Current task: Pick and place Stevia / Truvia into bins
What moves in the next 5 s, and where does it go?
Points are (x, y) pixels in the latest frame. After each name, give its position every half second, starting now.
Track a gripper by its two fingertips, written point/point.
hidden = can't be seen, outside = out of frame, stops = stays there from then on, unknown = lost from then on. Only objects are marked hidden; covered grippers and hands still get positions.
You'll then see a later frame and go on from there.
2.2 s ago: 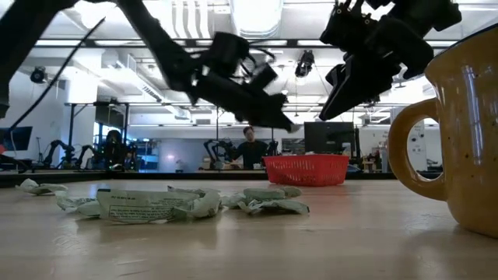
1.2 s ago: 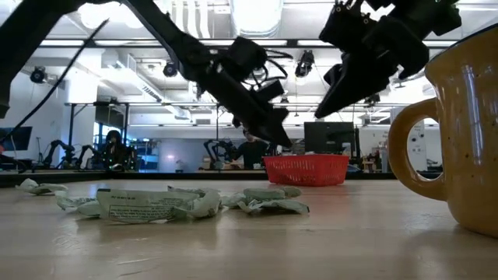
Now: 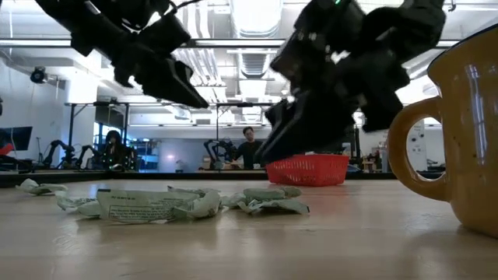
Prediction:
pale green sweetener packet: (286, 191) (286, 191) (286, 191) (286, 191) (286, 191) (286, 192) (286, 185) (285, 169) (283, 152) (297, 136) (304, 136)
robot's right gripper: (265, 161)/(259, 161) (275, 178)/(268, 179) (277, 182)/(271, 183) (275, 183)/(270, 183) (276, 184)/(271, 184) (277, 185)/(272, 185) (265, 206)/(262, 204) (263, 195)/(263, 195) (275, 166)/(275, 165) (296, 108)/(296, 108) (302, 146)/(303, 145)

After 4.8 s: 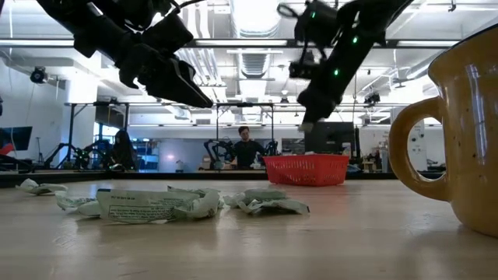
pale green sweetener packet: (307, 127) (300, 150) hidden hidden hidden hidden hidden hidden hidden hidden hidden
pale green sweetener packet: (41, 187) (41, 187) (41, 187) (41, 187) (41, 187) (47, 185) (101, 160) (242, 106) (276, 123) (295, 144) (300, 150)
robot's left gripper: (211, 105)/(205, 106) (210, 106)/(205, 107) (158, 152)/(151, 152) (88, 170)/(79, 169) (62, 175)/(52, 175) (54, 190)/(44, 193) (103, 172)/(102, 172) (253, 92)/(253, 93) (287, 124)/(287, 125) (286, 135)/(288, 136) (280, 126)/(285, 130)
robot's right gripper: (304, 128)/(304, 128) (299, 145)/(303, 142) (305, 102)/(306, 102) (329, 107)/(324, 107) (333, 118)/(329, 119) (333, 118)/(329, 119) (332, 118)/(329, 118) (331, 117)/(328, 117) (335, 123)/(332, 123) stops

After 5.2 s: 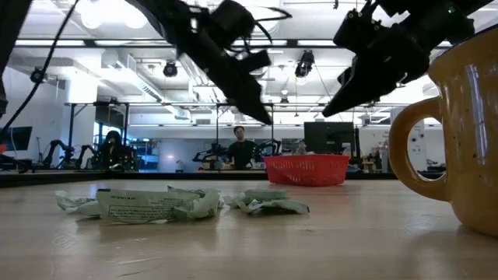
pale green sweetener packet: (238, 200) (238, 200) (238, 200) (233, 198) (237, 197) (239, 197) (239, 197) (242, 194) (244, 191) (251, 182) (267, 165)
robot's left gripper: (266, 119)/(270, 123) (197, 123)/(191, 126) (183, 98)/(176, 99) (184, 106)/(177, 108) (184, 106)/(177, 108) (184, 107)/(177, 108) (186, 105)/(179, 106) (186, 105)/(179, 106) (186, 105)/(179, 106) (186, 105)/(179, 106) (184, 109)/(177, 110)
robot's right gripper: (327, 115)/(325, 117) (289, 129)/(282, 130) (244, 163)/(233, 164) (248, 204)/(236, 202) (246, 188)/(243, 187) (236, 158)/(233, 159) (240, 178)/(229, 178) (245, 196)/(237, 194) (249, 201)/(247, 201) (245, 176)/(245, 176) (276, 101)/(276, 101)

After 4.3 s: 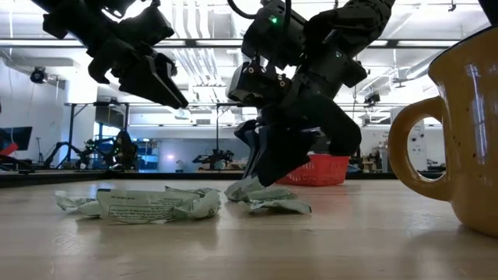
pale green sweetener packet: (244, 189) (261, 172) (277, 155) (292, 144) hidden hidden hidden hidden hidden hidden hidden
pale green sweetener packet: (202, 194) (202, 194) (202, 194) (202, 194) (202, 194) (202, 194) (201, 194) (200, 194) (199, 193) (243, 142) (277, 107)
robot's left gripper: (186, 105)/(179, 106) (185, 107)/(178, 109) (189, 104)/(183, 105) (191, 102)/(185, 103) (191, 115)/(185, 117) (190, 135)/(176, 135) (192, 174)/(177, 176) (192, 182)/(175, 185) (184, 197)/(178, 199) (231, 149)/(231, 149) (267, 105)/(268, 105)
robot's right gripper: (244, 197)/(244, 197) (257, 124)/(257, 124) (297, 112)/(297, 112) (289, 143)/(289, 143) (287, 143)/(291, 141) (295, 117)/(296, 116) (304, 87)/(301, 89) (306, 87)/(303, 88) (310, 93)/(307, 94) (329, 114)/(326, 114) (343, 135)/(342, 134)

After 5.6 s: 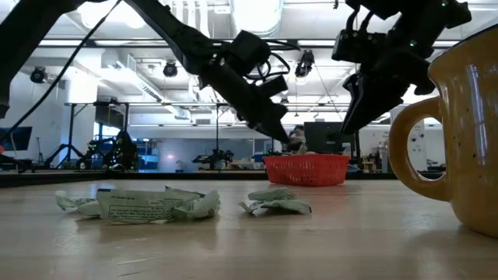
pale green sweetener packet: (272, 194) (272, 194) (272, 194) (272, 194) (272, 194) (271, 193) (258, 152) (292, 130) (306, 141) (309, 152) (308, 152)
mustard yellow mug: (462, 132) (462, 132) (462, 132) (465, 133) (476, 134) stops
robot's left gripper: (286, 141)/(287, 141) (280, 140)/(285, 144) (249, 128)/(251, 133) (196, 117)/(193, 117) (191, 100)/(189, 98) (192, 107)/(190, 106) (192, 107)/(190, 106) (192, 107)/(190, 106) (191, 108)/(189, 107) (188, 112)/(182, 109) (187, 96)/(168, 86)
robot's right gripper: (347, 134)/(345, 133) (335, 125)/(333, 125) (302, 105)/(297, 108) (275, 148)/(266, 150) (285, 196)/(271, 198) (280, 198)/(273, 198) (257, 150)/(257, 150) (296, 123)/(296, 123) (313, 143)/(313, 143) (311, 141)/(313, 137) (300, 124)/(298, 122)

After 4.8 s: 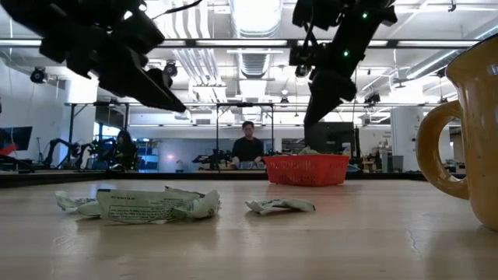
pale green sweetener packet: (185, 195) (185, 195) (185, 195) (185, 195) (208, 171) (230, 147) (252, 128) (271, 128) (289, 132) (298, 145) (297, 149)
robot's left gripper: (183, 109)/(169, 102) (194, 115)/(170, 107) (198, 164)/(165, 164) (197, 188)/(171, 192) (184, 198)/(177, 200) (213, 165)/(213, 165) (243, 127)/(243, 127) (255, 118)/(255, 118) (280, 133)/(280, 133) (287, 140)/(289, 142) (251, 109)/(251, 111)
robot's right gripper: (307, 127)/(307, 123) (300, 128)/(297, 125) (305, 133)/(302, 131) (305, 133)/(302, 132) (305, 134)/(303, 132) (312, 137)/(310, 136) (315, 134)/(312, 135) (310, 107)/(302, 110) (307, 80)/(298, 86) (299, 101)/(288, 106) (294, 136)/(280, 141)

